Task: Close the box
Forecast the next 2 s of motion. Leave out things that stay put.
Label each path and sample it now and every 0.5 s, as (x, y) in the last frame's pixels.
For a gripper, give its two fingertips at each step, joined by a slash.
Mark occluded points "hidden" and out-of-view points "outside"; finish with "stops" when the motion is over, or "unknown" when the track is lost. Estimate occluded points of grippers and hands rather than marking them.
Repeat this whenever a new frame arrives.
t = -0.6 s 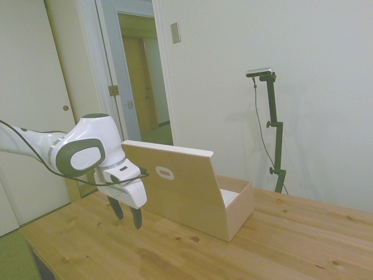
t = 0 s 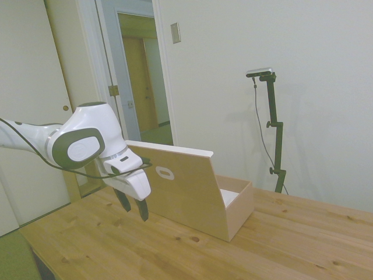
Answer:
brown cardboard box with hinged lid: (189, 190) (189, 190) (193, 194) (196, 197) (199, 199)
gripper: (144, 219)/(128, 210) (164, 197)/(147, 188) (202, 171)/(183, 163) (214, 162)/(195, 155) (186, 179)/(167, 170)

